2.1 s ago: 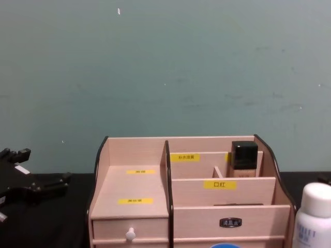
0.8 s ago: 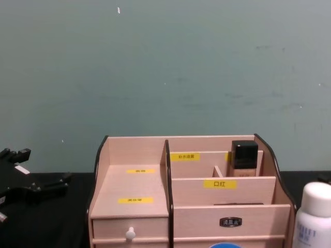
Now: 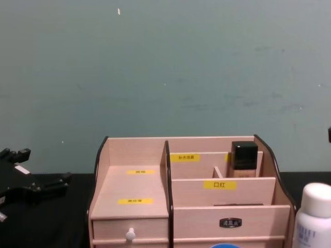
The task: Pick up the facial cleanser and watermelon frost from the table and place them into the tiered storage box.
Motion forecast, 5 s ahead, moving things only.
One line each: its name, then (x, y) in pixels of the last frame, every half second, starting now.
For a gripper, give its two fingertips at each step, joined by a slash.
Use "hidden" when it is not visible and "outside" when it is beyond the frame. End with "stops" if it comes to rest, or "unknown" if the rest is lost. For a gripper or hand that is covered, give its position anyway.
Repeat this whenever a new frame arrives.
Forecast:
white spray bottle: (312, 242) (312, 242) (312, 242) (312, 242) (312, 242) (312, 242) (312, 242) (312, 242) (311, 236) (297, 204) (261, 158)
robot's right gripper: outside (330, 173)/outside (321, 238)/outside (308, 239)/outside (292, 237)/(321, 208) (279, 236)/(308, 207) (282, 232)/(306, 209) (285, 228)/(303, 212) (286, 228)/(303, 211) (274, 193)/(291, 177) (225, 132)/(242, 118)

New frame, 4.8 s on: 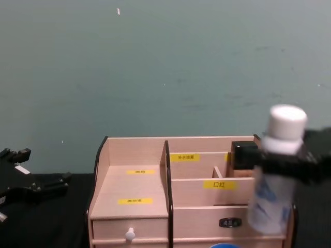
white spray bottle: (277, 169) (238, 142) (211, 125) (205, 125) (202, 126) (203, 129) (202, 137) (197, 152) (197, 156) (200, 161) (201, 162)
robot's right gripper: (247, 153)/(264, 137) (202, 118)/(219, 105) (187, 110)/(205, 99) (183, 112)/(200, 102) (180, 114)/(197, 103) (180, 116)/(197, 105) (181, 125)/(198, 114) (178, 142)/(193, 131) (177, 147)/(193, 136) (175, 143)/(199, 125) (182, 130)/(208, 109)

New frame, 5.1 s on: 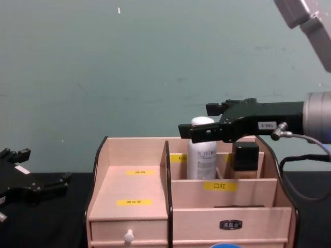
cream jar with blue lid: (224, 247) (224, 247) (224, 247) (224, 247) (224, 247) (224, 247) (219, 247) (219, 247) (219, 247) (216, 247) (216, 247)
robot's right gripper: (183, 131)/(209, 109) (190, 162)/(219, 135) outside/(244, 221) outside/(265, 241) outside/(256, 247) outside outside outside outside outside outside

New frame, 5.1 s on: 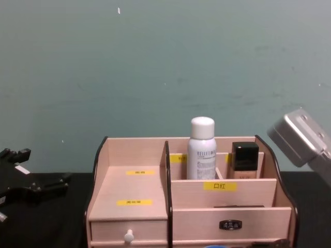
cream jar with blue lid: (216, 247) (201, 247) (178, 227) (149, 192) (132, 168) (133, 166) (133, 170) (133, 176) stops
robot's right gripper: outside outside/(225, 241) (150, 228)/(177, 201) (116, 182)/(144, 160) (121, 163)/(146, 146) (123, 164)/(147, 147) (121, 171)/(145, 154) (122, 174)/(146, 158) (120, 164)/(153, 141) (123, 131)/(159, 106) (202, 78)/(243, 52)

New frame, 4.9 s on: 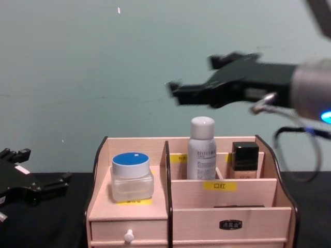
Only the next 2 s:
robot's right gripper: (177, 87)/(216, 61) (292, 88)/outside (324, 138)/outside (321, 152)/outside (322, 150)/outside

